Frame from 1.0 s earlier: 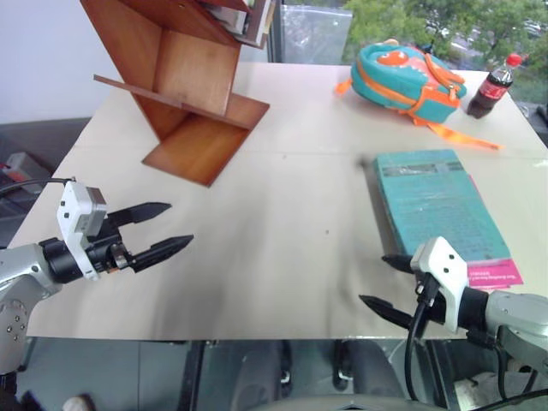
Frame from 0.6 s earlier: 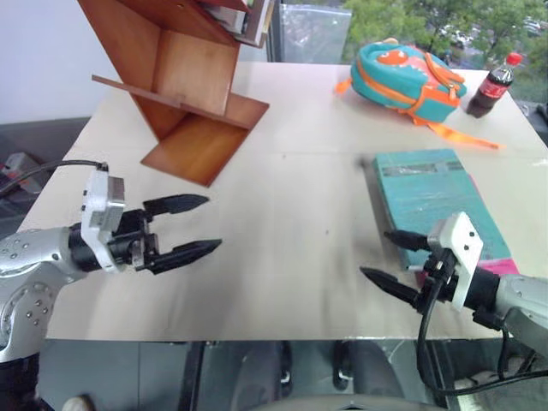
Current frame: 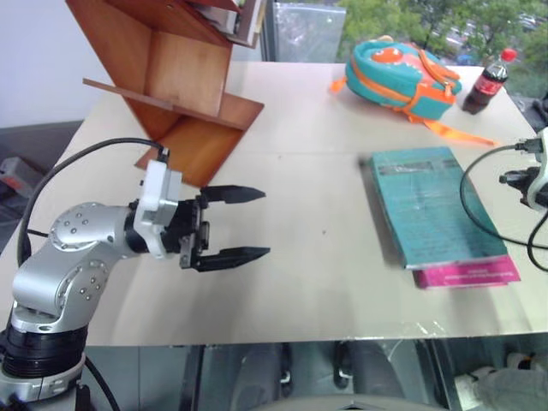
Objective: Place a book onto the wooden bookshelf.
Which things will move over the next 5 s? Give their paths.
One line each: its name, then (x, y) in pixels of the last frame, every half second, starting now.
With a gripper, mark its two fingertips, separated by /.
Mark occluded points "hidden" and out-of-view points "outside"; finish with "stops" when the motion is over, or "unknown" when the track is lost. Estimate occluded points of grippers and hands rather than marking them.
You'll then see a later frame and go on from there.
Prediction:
teal book: (432, 204) (411, 204) (361, 203) (356, 202) (340, 200) (340, 200) (340, 200) (337, 184) (314, 111) (271, 49) (190, 81)
pink book: (449, 228) (430, 228) (384, 229) stops
left gripper: (265, 194)/(271, 249) (261, 195)/(269, 249) (249, 196)/(261, 245) (238, 193)/(254, 224) (234, 204)/(249, 235) (255, 206)/(264, 215) (305, 195)/(296, 211) (325, 190)/(315, 200) (285, 128)/(282, 139) (217, 46)/(215, 67) (183, 62)/(179, 83)
right gripper: (505, 174)/(499, 180) (463, 198)/(456, 207) (423, 203)/(418, 206) (415, 198)/(403, 210) (404, 198)/(389, 212) (421, 206)/(397, 253) (412, 202)/(384, 256) (416, 196)/(385, 248) (418, 185)/(384, 237) (407, 173)/(377, 225) (394, 163)/(364, 218)

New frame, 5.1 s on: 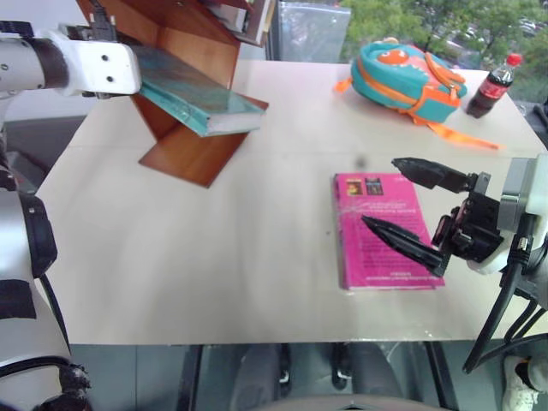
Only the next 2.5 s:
teal book: (174, 87) (156, 90) (180, 89) (164, 89) (158, 89) (156, 89)
left gripper: (176, 65)/(171, 86) (86, 80)/(111, 123) (240, 152)/(245, 157) (265, 115)/(270, 119) (238, 156)/(252, 168) (213, 201)/(239, 224)
right gripper: (391, 161)/(361, 217) (384, 133)/(351, 190) (390, 131)/(358, 188) (408, 138)/(371, 191) (442, 183)/(408, 225) (492, 235)/(460, 267)

